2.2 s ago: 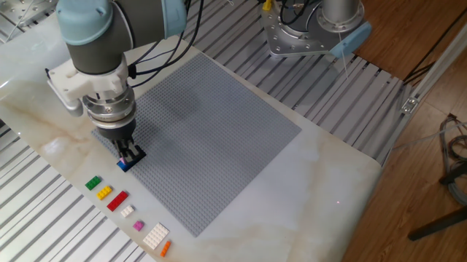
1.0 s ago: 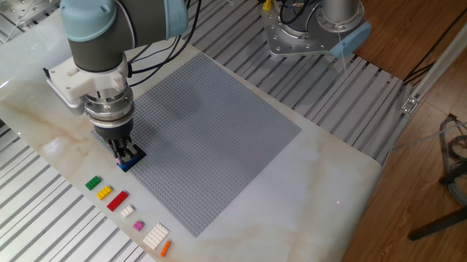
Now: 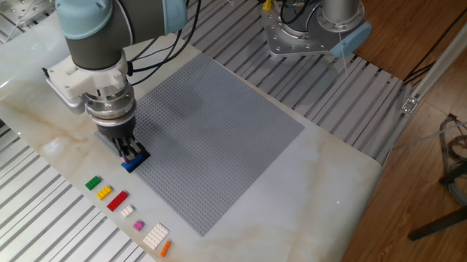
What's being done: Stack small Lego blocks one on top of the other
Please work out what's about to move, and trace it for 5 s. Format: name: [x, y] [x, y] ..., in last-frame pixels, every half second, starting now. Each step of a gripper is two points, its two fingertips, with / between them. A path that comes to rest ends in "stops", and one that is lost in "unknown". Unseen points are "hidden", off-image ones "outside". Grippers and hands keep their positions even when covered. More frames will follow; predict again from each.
light pink Lego brick: [126, 156] [128, 159] [128, 162] [125, 164] [126, 163] [127, 163] [125, 165] [124, 166] [123, 166] [118, 166] [114, 170]
gripper: [128, 161]/[126, 158] [130, 163]/[127, 160] [130, 166]/[128, 163] [130, 166]/[128, 163] [131, 163]/[128, 161] [130, 165]/[127, 163] [129, 169]/[126, 167] [126, 171]/[124, 169] [127, 171]/[124, 168] [120, 170]/[117, 167] [117, 173]/[115, 171]

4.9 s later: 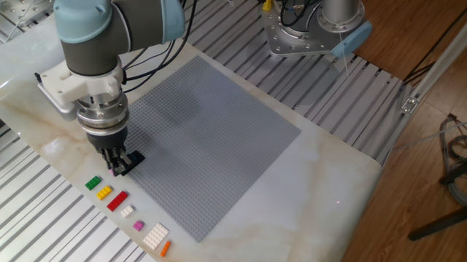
gray Lego baseplate: [196, 140] [188, 145] [191, 154] [192, 156] [192, 156] [189, 153] stops
black Lego plate: [130, 162] [121, 166] [122, 174] [123, 176] [123, 176] [120, 170] stops
blue Lego brick: [126, 165] [117, 169] [119, 177] [120, 178] [120, 178] [116, 173] stops
light pink Lego brick: [116, 169] [106, 172] [106, 180] [107, 182] [107, 182] [104, 180] [108, 175] [110, 172] [113, 169] [112, 167] [109, 162]
small white Lego brick: [128, 211] [128, 211] [128, 211] [128, 211] [128, 211] [134, 228] [136, 232] stops
magenta square Lego brick: [138, 226] [138, 226] [138, 226] [138, 226] [138, 226] [141, 236] stops
gripper: [117, 173]/[115, 171] [108, 176]/[105, 173] [106, 184]/[104, 181] [108, 187]/[106, 184] [109, 186]/[107, 183] [104, 184]/[102, 182] [109, 181]/[106, 178] [112, 175]/[110, 173] [115, 173]/[112, 171] [113, 172]/[111, 169] [110, 168]/[107, 166]

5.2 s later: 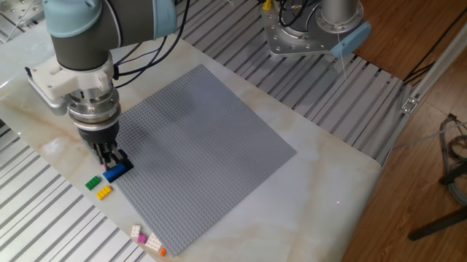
light pink Lego brick: [107, 159] [107, 162] [104, 170] [107, 169] [109, 168] [111, 165] [113, 163] [113, 162] [111, 165] [110, 167] [111, 170]

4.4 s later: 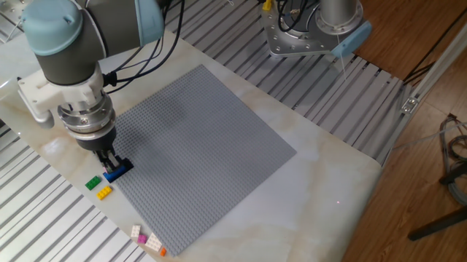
gripper: [111, 171]/[109, 168] [111, 173]/[109, 170] [112, 174]/[110, 171] [113, 174]/[111, 171] [113, 173]/[111, 170] [113, 170]/[111, 168] [116, 173]/[105, 161] [115, 171]/[107, 163] [106, 171]/[101, 166] [97, 178]/[91, 171] [95, 185]/[87, 177]

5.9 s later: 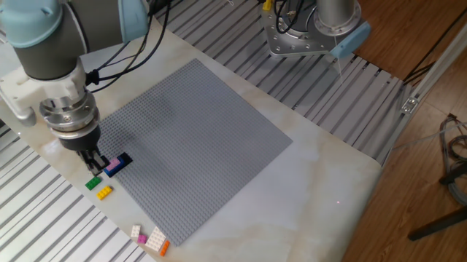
green Lego brick: [93, 183] [93, 183] [93, 183] [91, 179] [90, 172] [93, 167] [100, 164] [104, 163] [106, 163] stops
gripper: [93, 191]/[86, 183] [97, 188]/[90, 180] [97, 186]/[93, 181] [95, 183]/[92, 180] [93, 176]/[91, 174] [97, 169]/[95, 166] [104, 167]/[102, 164] [109, 165]/[107, 162] stops

